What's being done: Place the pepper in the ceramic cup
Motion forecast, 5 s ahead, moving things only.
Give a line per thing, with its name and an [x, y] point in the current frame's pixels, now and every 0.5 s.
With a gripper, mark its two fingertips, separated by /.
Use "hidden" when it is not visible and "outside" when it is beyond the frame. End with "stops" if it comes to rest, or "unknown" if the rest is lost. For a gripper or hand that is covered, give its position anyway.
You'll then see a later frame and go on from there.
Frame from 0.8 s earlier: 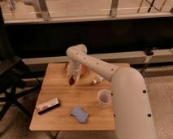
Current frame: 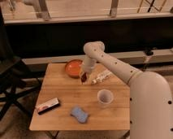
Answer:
dark red pepper: [84, 78] [88, 78] [92, 78] [96, 78] [98, 79] [100, 81] [101, 84] [103, 87] [104, 90] [104, 91] [104, 92]
robot's right gripper: [85, 80]/[84, 80] [91, 80]/[89, 79] [93, 80]/[92, 79] [97, 80]/[96, 79] [99, 81]/[98, 80] [101, 84]/[99, 82] [102, 88]/[101, 87] [103, 90]/[101, 89] [104, 93]/[102, 92] [105, 95]/[103, 94] [105, 95]/[103, 94]

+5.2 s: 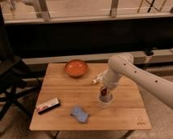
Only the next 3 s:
dark red pepper: [104, 92] [104, 92] [104, 93] [104, 93] [103, 94] [103, 95] [104, 96]
robot's right gripper: [105, 96]/[103, 94] [105, 96]/[102, 94] [107, 97]/[101, 94] [107, 98]/[100, 94] [110, 100]/[97, 92] [110, 100]/[97, 92] [111, 100]/[96, 91]

